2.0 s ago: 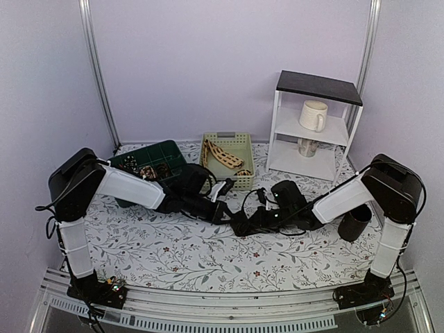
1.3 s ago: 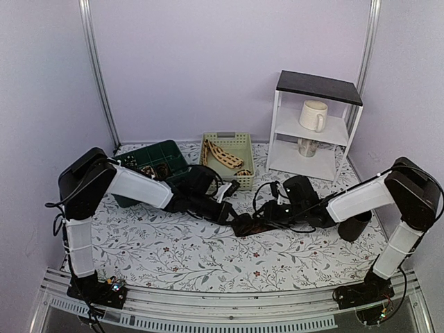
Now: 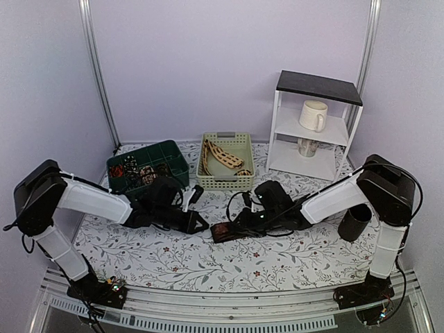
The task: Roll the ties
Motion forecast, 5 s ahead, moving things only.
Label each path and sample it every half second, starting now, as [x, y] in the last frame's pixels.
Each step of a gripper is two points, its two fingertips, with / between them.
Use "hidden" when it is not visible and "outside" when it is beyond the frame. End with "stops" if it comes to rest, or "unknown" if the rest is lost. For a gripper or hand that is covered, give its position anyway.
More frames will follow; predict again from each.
robot's left gripper: [207, 227]/[208, 227] [204, 238]/[204, 238] [212, 235]/[213, 235] [219, 228]/[219, 228] [224, 223]/[224, 223] [227, 222]/[228, 222] [232, 223]/[232, 223] [241, 224]/[241, 224] [245, 226]/[245, 226] [237, 222]/[239, 223] [225, 226]/[234, 235]
robot's right gripper: [229, 228]/[234, 230] [227, 229]/[232, 231] [231, 227]/[237, 229] [231, 227]/[236, 228] [233, 229]/[237, 230] [237, 228]/[240, 229] [242, 225]/[246, 226] [253, 214]/[260, 217] [251, 223]/[259, 225] [250, 227]/[254, 229] [249, 231]/[253, 233]

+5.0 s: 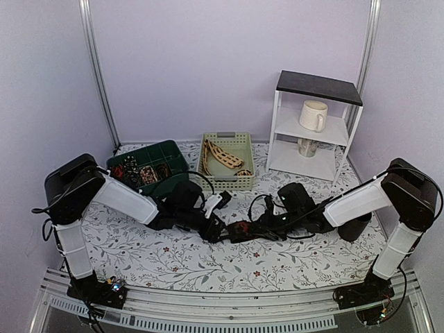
dark red patterned tie: [266, 227] [266, 227] [266, 225] [266, 225] [264, 224] [259, 221] [254, 218] [254, 217] [254, 216] [253, 215] [251, 213]
robot's left gripper: [225, 226]/[234, 235] [230, 226]/[233, 244] [236, 220]/[238, 239] [238, 227]/[239, 241] [232, 223]/[234, 241] [215, 218]/[221, 234] [194, 225]/[194, 225] [204, 223]/[204, 223] [213, 223]/[213, 223] [212, 222]/[212, 222] [218, 223]/[218, 223]
robot's right gripper: [249, 231]/[253, 233] [249, 231]/[253, 233] [248, 229]/[252, 231] [248, 228]/[252, 230] [245, 228]/[249, 230] [239, 223]/[243, 225] [228, 220]/[233, 222] [227, 219]/[233, 221] [229, 217]/[233, 219] stops

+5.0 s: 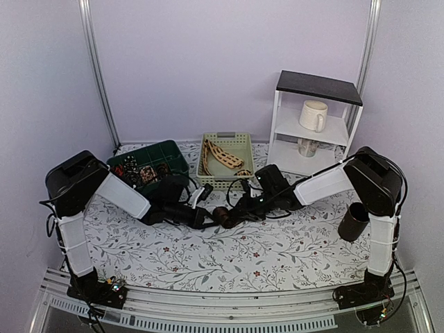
dark red patterned tie: [251, 213] [243, 215] [234, 222] [235, 221] [238, 217] [241, 214] [242, 212] [242, 210] [242, 209] [244, 209] [254, 214]
robot's left gripper: [218, 223]/[218, 223] [210, 231]/[210, 231] [199, 236]/[199, 236] [204, 225]/[204, 225] [208, 222]/[208, 222] [213, 218]/[213, 218] [215, 215]/[215, 215] [217, 214]/[217, 214] [221, 210]/[221, 210] [225, 212]/[225, 212] [230, 221]/[230, 221]
robot's right gripper: [230, 215]/[234, 216] [221, 221]/[225, 223] [211, 230]/[215, 232] [214, 228]/[218, 230] [220, 223]/[223, 224] [223, 219]/[226, 221] [226, 218]/[228, 219] [232, 213]/[234, 213] [254, 198]/[255, 199] [261, 205]/[262, 205] [266, 218]/[267, 218]

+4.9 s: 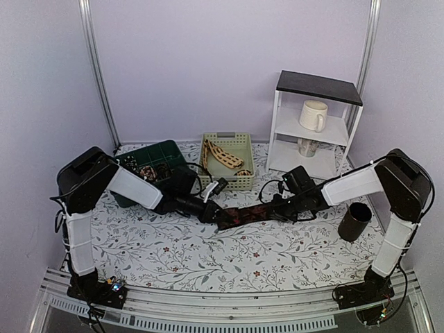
dark red patterned tie: [254, 214] [253, 214] [253, 213] [253, 212] [253, 212] [253, 213] [253, 213] [253, 213] [255, 210] [257, 207] [259, 205]
robot's left gripper: [229, 219]/[229, 219] [229, 219]/[229, 219] [227, 204]/[230, 206] [211, 206]/[213, 206] [214, 213]/[214, 213] [216, 215]/[216, 215] [216, 215]/[216, 215] [219, 217]/[219, 217] [221, 214]/[221, 214] [229, 204]/[229, 204] [234, 201]/[234, 201]
robot's right gripper: [267, 216]/[268, 216] [254, 208]/[260, 210] [238, 202]/[245, 206] [235, 205]/[241, 207] [235, 205]/[243, 208] [235, 207]/[242, 209] [234, 207]/[241, 209] [236, 211]/[240, 212] [238, 210]/[242, 211] [243, 206]/[247, 207] [245, 204]/[249, 205]

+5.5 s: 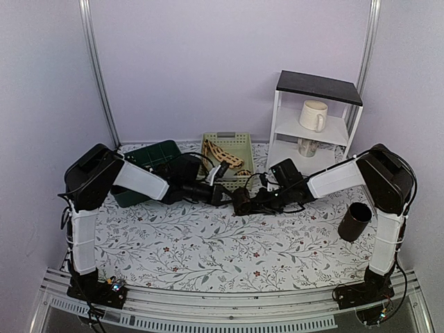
dark red patterned tie: [259, 205] [260, 204] [262, 203] [264, 205] [264, 207] [262, 208] [251, 211] [241, 214] [232, 216] [235, 215] [239, 217]
robot's left gripper: [237, 200]/[237, 200] [239, 200]/[239, 200] [244, 199]/[244, 199] [245, 201]/[245, 201] [243, 199]/[244, 199] [236, 199]/[238, 199] [218, 202]/[219, 202] [207, 218]/[207, 218] [211, 215]/[211, 215] [221, 206]/[221, 206] [228, 209]/[228, 209]
robot's right gripper: [250, 207]/[254, 209] [258, 203]/[261, 205] [266, 201]/[269, 202] [269, 211]/[272, 212] [263, 194]/[271, 198] [257, 198]/[264, 202] [243, 204]/[249, 207] [227, 210]/[234, 212] [229, 209]/[236, 211] [237, 213]/[241, 214] [243, 217]/[244, 217]

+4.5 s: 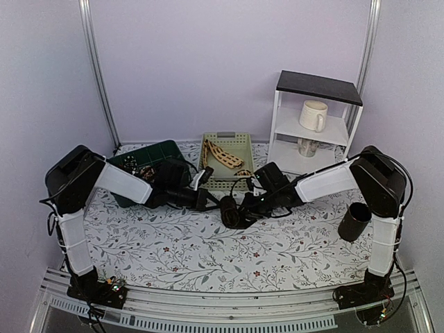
dark red patterned tie: [235, 215] [240, 217] [243, 218] [245, 219] [246, 219] [246, 220] [251, 220] [252, 221] [244, 224] stops
robot's left gripper: [221, 206]/[221, 206] [228, 209]/[228, 209] [229, 211]/[229, 211] [231, 212]/[231, 212] [233, 212]/[233, 212] [235, 211]/[236, 211] [239, 213]/[239, 213] [245, 208]/[245, 208] [247, 208]/[247, 208] [223, 203]/[223, 203] [217, 222]/[217, 222]
robot's right gripper: [237, 213]/[241, 214] [243, 217]/[244, 217] [247, 216]/[247, 216] [252, 214]/[253, 214] [253, 218]/[254, 218] [251, 216]/[252, 217] [256, 219]/[256, 220] [265, 215]/[265, 215] [263, 216]/[263, 217] [242, 209]/[248, 211] [242, 218]/[247, 219]

